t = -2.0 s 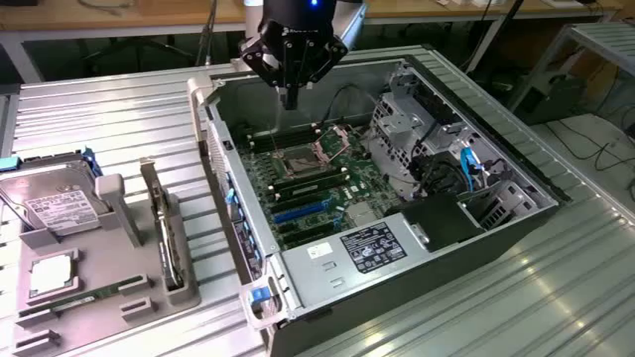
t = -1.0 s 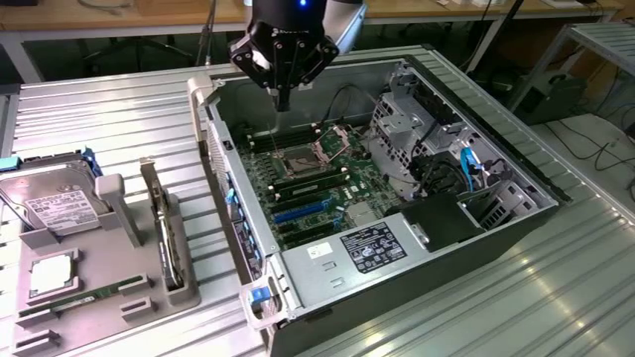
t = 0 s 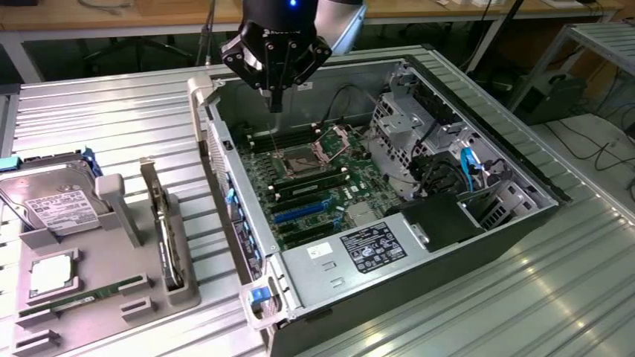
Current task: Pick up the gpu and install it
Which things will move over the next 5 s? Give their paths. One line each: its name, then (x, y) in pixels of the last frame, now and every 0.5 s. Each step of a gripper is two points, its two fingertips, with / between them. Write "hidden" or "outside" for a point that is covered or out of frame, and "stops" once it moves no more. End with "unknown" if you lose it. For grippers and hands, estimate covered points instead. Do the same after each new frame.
gripper: (275, 108)/(275, 108) (272, 108)/(272, 109) (269, 109)/(269, 109) (267, 110)/(266, 110) (263, 110)/(263, 110) (260, 111)/(260, 111) (257, 112)/(256, 112) (253, 112)/(253, 112) (249, 113)/(248, 113) (243, 114)/(243, 114) (234, 116)/(234, 116)

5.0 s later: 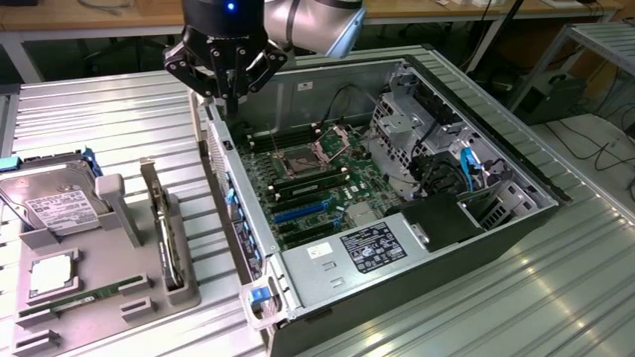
gripper: (234, 116)/(234, 116) (229, 118)/(228, 118) (226, 119)/(226, 119) (220, 122)/(220, 123) (210, 127)/(210, 127) (196, 132)/(196, 132) (183, 137)/(182, 137) (170, 143)/(170, 144) (157, 151)/(156, 151) (143, 159)/(143, 159) (129, 166)/(129, 167)

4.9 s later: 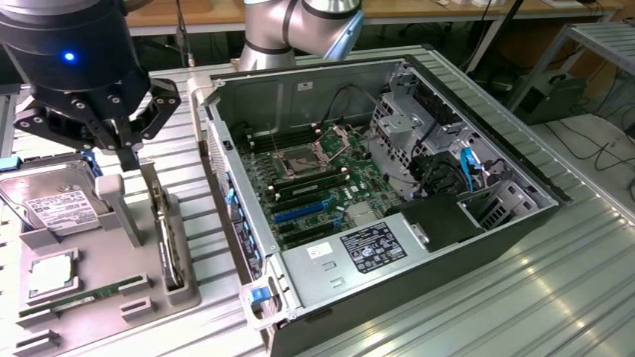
gripper: (132, 165)/(132, 165) (120, 171)/(120, 171) (120, 171)/(120, 171) (120, 171)/(120, 171) (121, 171)/(119, 171) (129, 169)/(110, 173) (141, 165)/(97, 175) (145, 163)/(92, 175) (146, 167)/(95, 179) (148, 173)/(98, 185) (155, 177)/(106, 189)

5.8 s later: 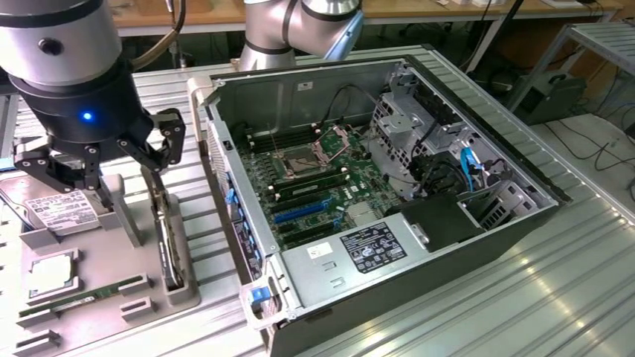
gripper: (158, 185)/(111, 199) (163, 190)/(117, 203) (166, 194)/(121, 207) (168, 200)/(125, 212) (170, 204)/(127, 216) (171, 209)/(130, 220) (173, 212)/(132, 223) (175, 217)/(135, 227) (178, 220)/(139, 230) (180, 224)/(141, 234) (182, 227)/(144, 237)

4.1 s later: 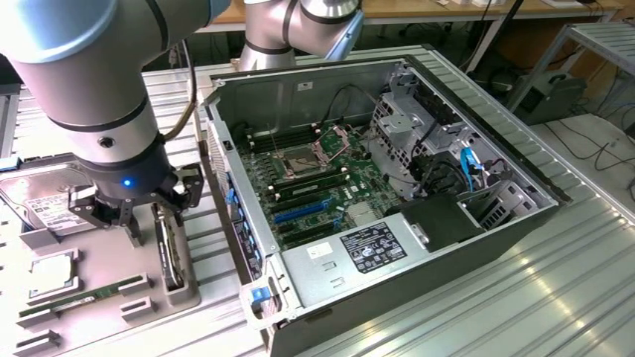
gripper: (179, 221)/(140, 231) (180, 225)/(142, 234) (182, 228)/(144, 238) (183, 232)/(146, 241) (184, 233)/(147, 242) (184, 233)/(147, 242) (181, 234)/(150, 242) (181, 235)/(151, 242) (182, 235)/(151, 243) (177, 237)/(157, 242) (177, 237)/(157, 242)

